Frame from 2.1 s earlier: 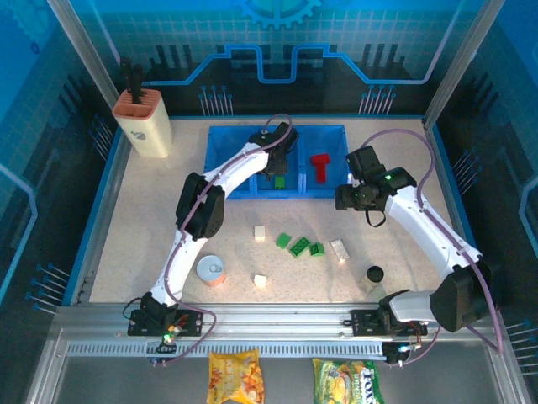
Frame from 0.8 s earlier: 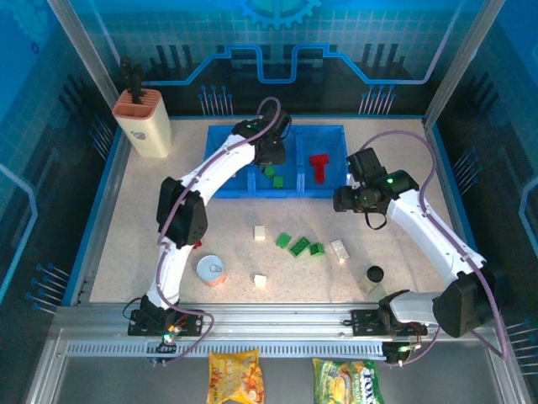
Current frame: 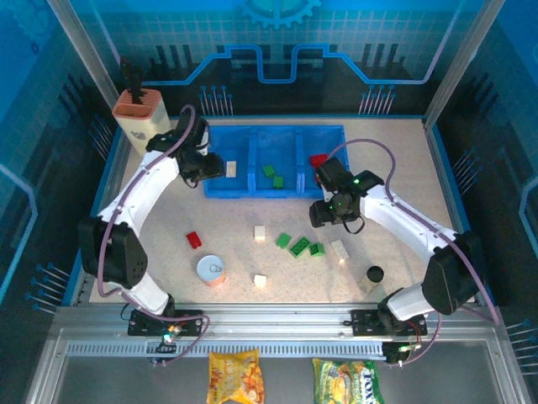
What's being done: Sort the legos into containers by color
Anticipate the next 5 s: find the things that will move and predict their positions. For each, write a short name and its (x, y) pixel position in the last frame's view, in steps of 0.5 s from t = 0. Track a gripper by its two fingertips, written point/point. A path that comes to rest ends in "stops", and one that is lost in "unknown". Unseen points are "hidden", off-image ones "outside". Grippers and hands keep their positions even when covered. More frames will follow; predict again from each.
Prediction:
long green lego brick: (300, 247) (300, 247) (300, 247) (300, 247) (301, 247) (297, 237) (288, 218) (281, 186) (279, 172) (281, 170) (283, 167)
robot's left gripper: (207, 175)/(219, 173) (187, 189)/(198, 185) (187, 187)/(198, 184) (187, 187)/(198, 183) (187, 187)/(199, 184) (188, 187)/(199, 184) stops
robot's right gripper: (317, 220)/(337, 217) (298, 240)/(318, 230) (290, 250)/(311, 235) (292, 253)/(309, 240) (293, 252)/(308, 241) (294, 250)/(309, 239) (276, 223)/(293, 217) (265, 187)/(282, 186) (270, 163)/(286, 164) (273, 165)/(288, 167) (276, 161)/(290, 167)

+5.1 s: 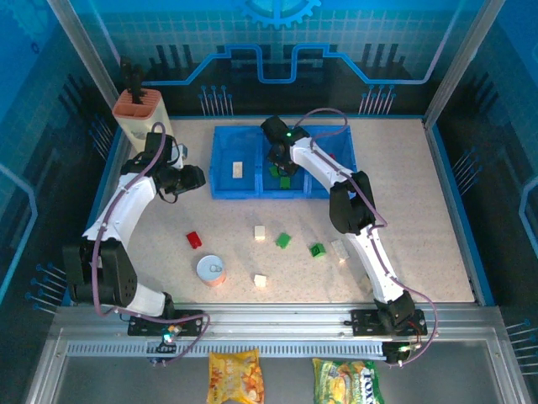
long white lego brick: (340, 250) (340, 250) (340, 250) (340, 250) (340, 250) (340, 250) (340, 250) (340, 250) (340, 250) (339, 249) (323, 236)
robot's right gripper: (277, 161)/(290, 169) (279, 157)/(291, 170) (279, 158)/(293, 172) (282, 150)/(298, 161) (286, 167)/(307, 169) (300, 196)/(319, 193) (326, 232)/(343, 230) (330, 242)/(344, 240) (333, 246)/(344, 244) (337, 246)/(345, 244) (319, 229)/(327, 227)

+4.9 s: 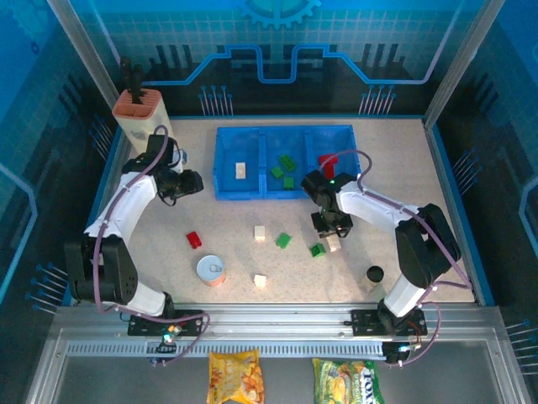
long white lego brick: (332, 241) (287, 216) (250, 194) (238, 183) (228, 176) (229, 180) stops
robot's left gripper: (188, 191)/(199, 187) (183, 198)/(195, 195) (184, 200)/(196, 197) (185, 198)/(197, 194) (185, 198)/(197, 195) (185, 198)/(197, 195) (185, 198)/(197, 195) (186, 211)/(198, 208) (186, 240)/(202, 234) (189, 243)/(203, 237) (192, 242)/(201, 238)
robot's right gripper: (327, 234)/(335, 232) (281, 210)/(289, 208) (247, 186)/(254, 186) (228, 165)/(236, 165) (225, 170)/(232, 170) (224, 171)/(235, 172) (222, 159)/(234, 159) (234, 174)/(247, 173) (249, 184)/(262, 183) (254, 187)/(267, 186) (256, 187)/(269, 185)

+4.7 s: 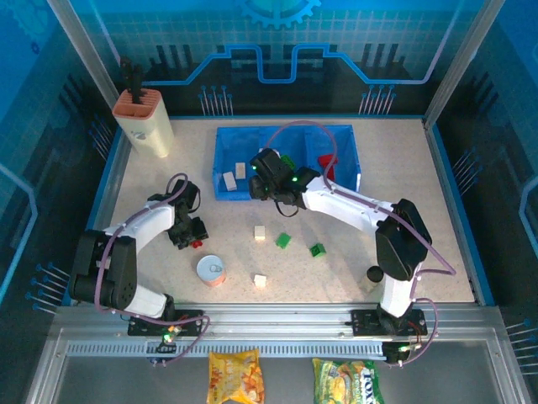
red lego brick: (195, 240) (199, 236) hidden hidden hidden hidden hidden hidden hidden (334, 183) (334, 183)
robot's left gripper: (190, 244)/(202, 239) (196, 239)/(204, 236) (225, 210)/(234, 210) (265, 189)/(273, 191) (312, 174)/(320, 176) (334, 170)/(342, 172) (332, 177)/(341, 179) (333, 176)/(344, 179) (333, 172)/(345, 175) (301, 182)/(313, 186) (238, 179)/(250, 180)
robot's right gripper: (255, 187)/(269, 186) (258, 187)/(271, 186) (279, 183)/(291, 185) (323, 184)/(336, 187) (361, 194)/(376, 199) (373, 197)/(388, 202) (374, 200)/(389, 205) (374, 200)/(389, 205) (370, 201)/(384, 206) (351, 205)/(366, 209) (330, 213)/(345, 213)

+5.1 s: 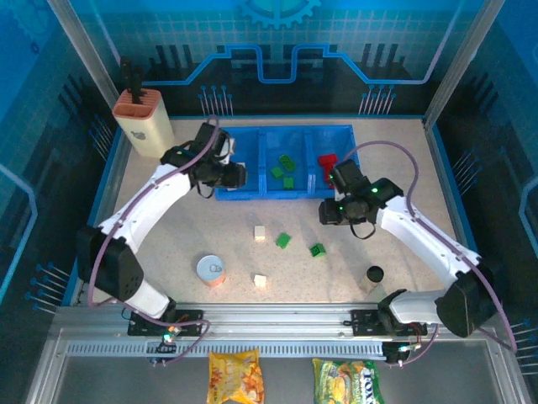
robot's left gripper: (228, 179)/(241, 180) (205, 188)/(219, 187) (196, 185)/(209, 184) (195, 190)/(209, 189) (195, 202)/(208, 201) stops
robot's right gripper: (325, 216)/(340, 216) (317, 225)/(333, 226) (318, 236)/(332, 248) (316, 237)/(325, 253) (314, 245)/(321, 258) (316, 249)/(321, 258) (311, 243)/(318, 249) (296, 225)/(305, 225) (291, 196)/(299, 194) (291, 178)/(299, 175) (290, 174)/(300, 171)

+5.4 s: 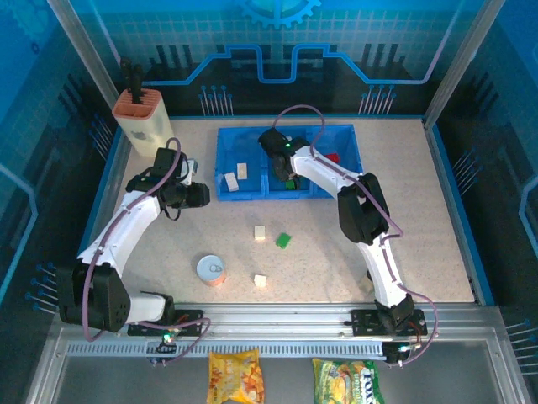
robot's left gripper: (192, 198)/(205, 197) (192, 198)/(206, 197) (204, 202)/(217, 201) (233, 207)/(247, 208) (247, 220)/(264, 221) (248, 231)/(265, 231) (250, 235)/(265, 236) (253, 236)/(264, 236) (253, 234)/(262, 234) (243, 210)/(253, 210) (236, 180)/(245, 179)
robot's right gripper: (290, 174)/(301, 170) (291, 175)/(304, 171) (298, 195)/(311, 192) (319, 196)/(333, 194) (326, 192)/(339, 191) (326, 192)/(339, 191) (326, 193)/(340, 192) (327, 192)/(341, 191) (328, 193)/(342, 192) (331, 193)/(345, 192) (335, 195)/(350, 194)

